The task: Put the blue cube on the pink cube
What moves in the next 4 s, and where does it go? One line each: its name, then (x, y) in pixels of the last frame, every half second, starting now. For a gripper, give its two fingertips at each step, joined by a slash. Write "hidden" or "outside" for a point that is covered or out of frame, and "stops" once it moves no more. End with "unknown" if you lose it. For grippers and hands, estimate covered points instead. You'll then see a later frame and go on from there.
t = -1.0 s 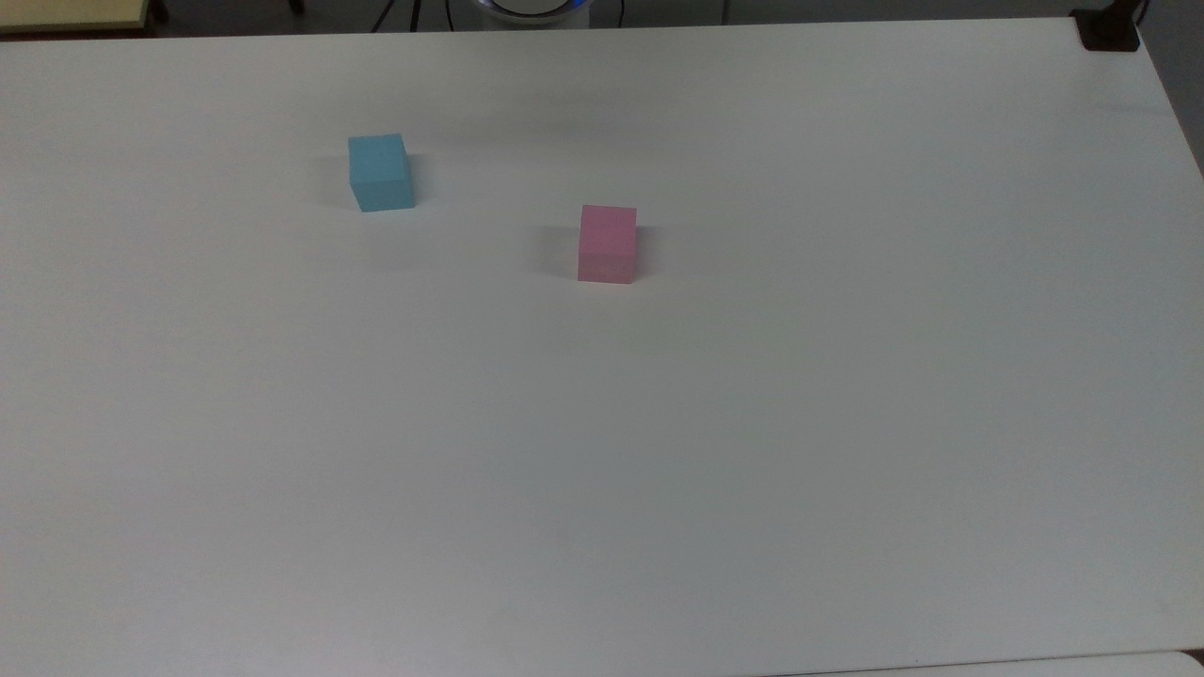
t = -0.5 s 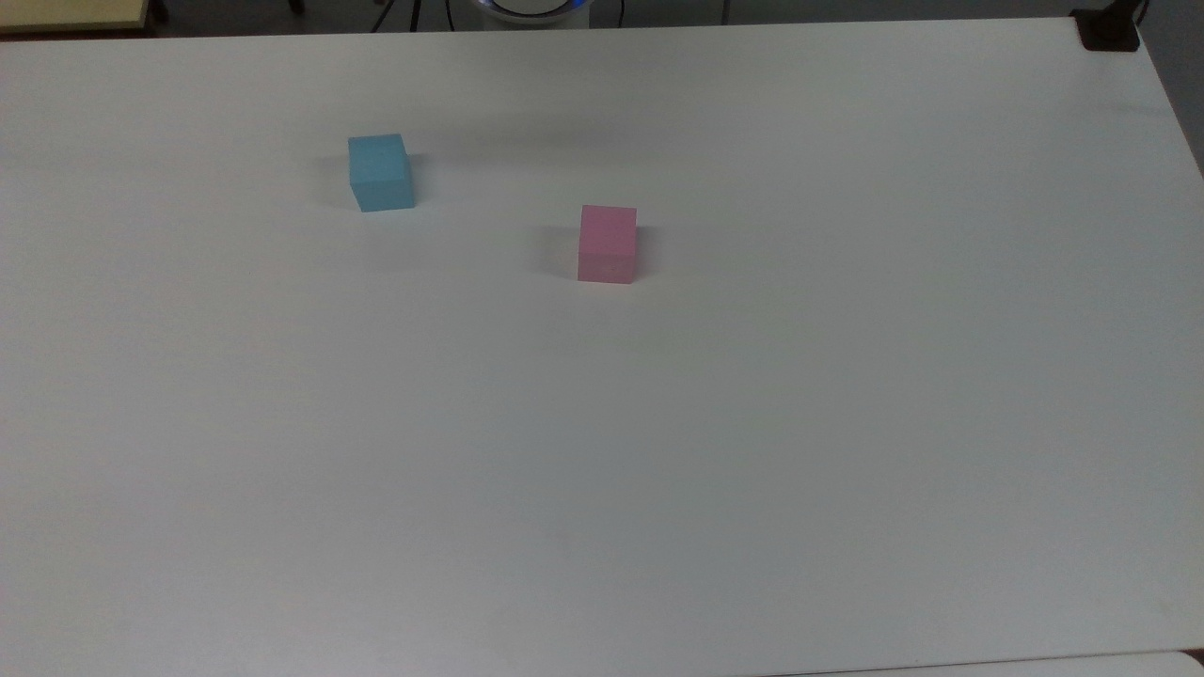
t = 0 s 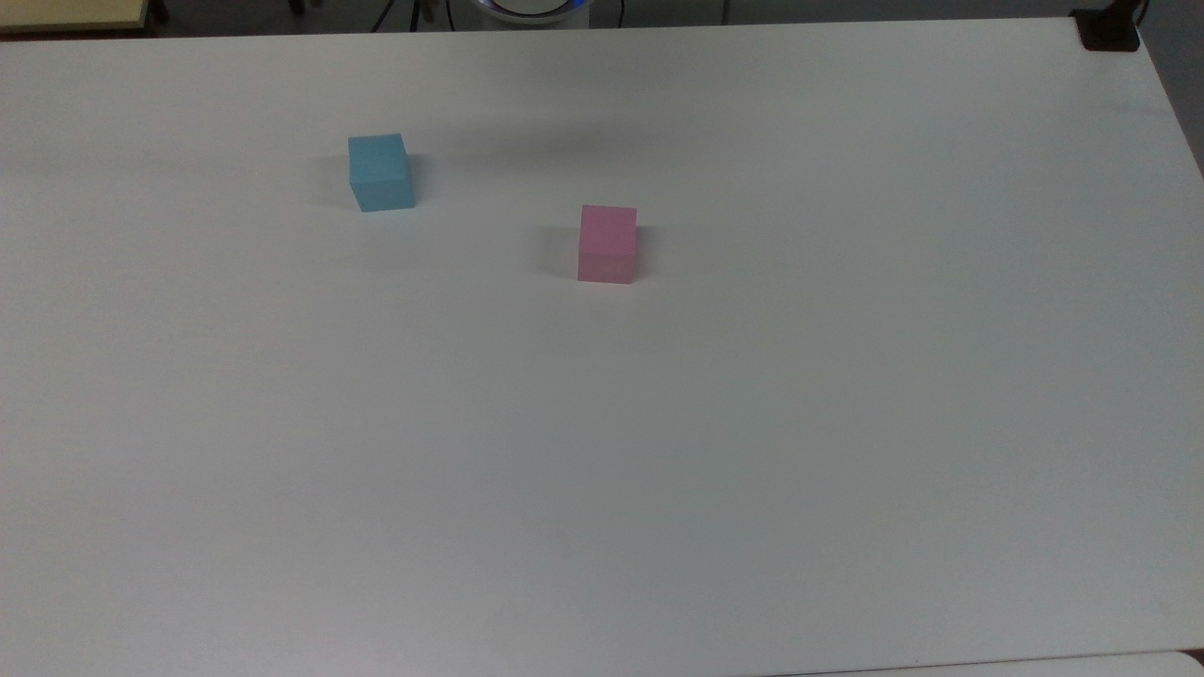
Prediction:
blue cube: (380, 171) (380, 171) (380, 171) (380, 171) (380, 171) (413, 144) (550, 183) (588, 214) (608, 205)
gripper: outside/(431, 15) (388, 114)/(480, 114) (311, 136)/(397, 136) (331, 160)/(411, 156) (354, 167)/(401, 164) (383, 134)/(438, 135) (522, 178)/(575, 178) (559, 212)/(608, 210) (581, 203)/(631, 199)

